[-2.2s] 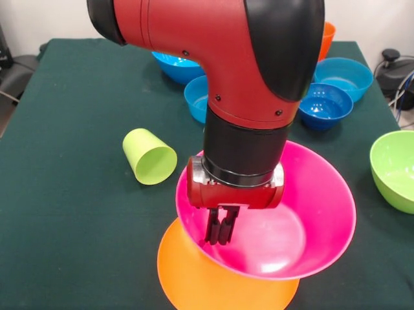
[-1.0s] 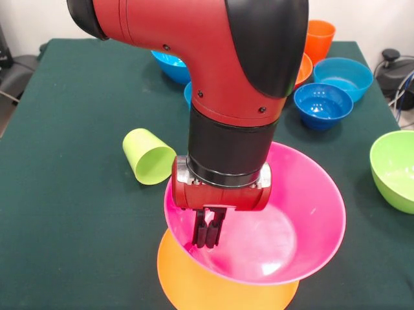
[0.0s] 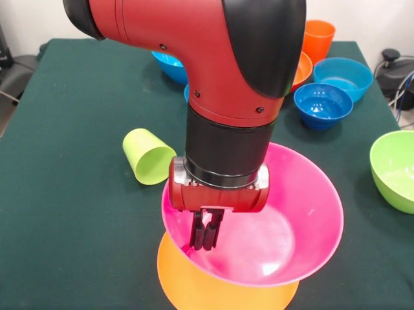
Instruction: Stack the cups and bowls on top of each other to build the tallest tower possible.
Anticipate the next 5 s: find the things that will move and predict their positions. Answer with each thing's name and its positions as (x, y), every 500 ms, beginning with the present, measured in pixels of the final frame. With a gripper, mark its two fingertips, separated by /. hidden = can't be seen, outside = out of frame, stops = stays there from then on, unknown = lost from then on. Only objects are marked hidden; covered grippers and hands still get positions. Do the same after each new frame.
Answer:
large pink bowl: (252, 214) (243, 217) (239, 218) stops
gripper: (207, 246)/(207, 246) (195, 249)/(195, 249) (190, 249)/(190, 249) (190, 249)/(190, 249) (190, 249)/(190, 249) (190, 249)/(190, 249) (190, 249)/(190, 249) (195, 249)/(195, 249) (220, 242)/(220, 242) (244, 228)/(244, 228) (231, 185)/(231, 185)

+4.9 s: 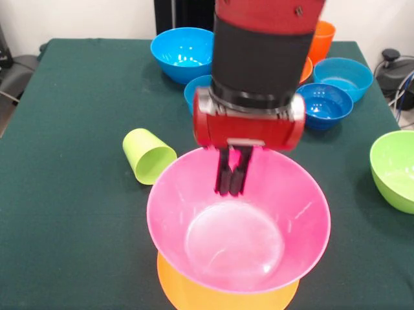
gripper: (233, 194)/(233, 194) (214, 129)/(214, 129) (181, 44)/(181, 44) (97, 22)/(97, 22) (92, 29)/(92, 29) (108, 38)/(108, 38) (122, 50)/(122, 50) (130, 55)/(130, 55) (137, 75)/(137, 75) (153, 82)/(153, 82) (217, 57)/(217, 57)

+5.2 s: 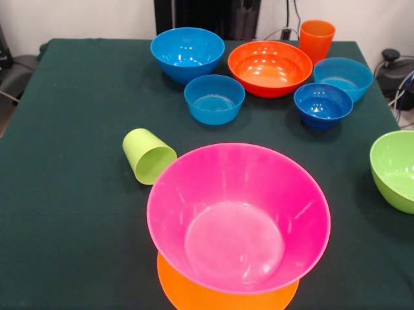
gripper: (249, 37)/(249, 37) (280, 6)/(280, 6) (268, 9)/(268, 9) (277, 21)/(277, 21) (299, 29)/(299, 29) (316, 31)/(316, 31) (330, 19)/(330, 19) (340, 7)/(340, 7) (352, 10)/(327, 8) (355, 1)/outside outside

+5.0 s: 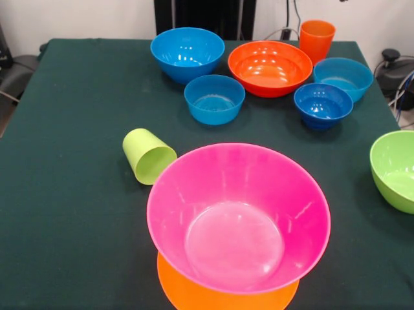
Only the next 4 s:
gripper: outside outside (312, 11)/(292, 5) (331, 19)/(311, 15) (345, 19)/(324, 16) (346, 18)/(326, 16) (344, 12)/(325, 9) (348, 9)/(329, 6) (350, 10)/(331, 6)

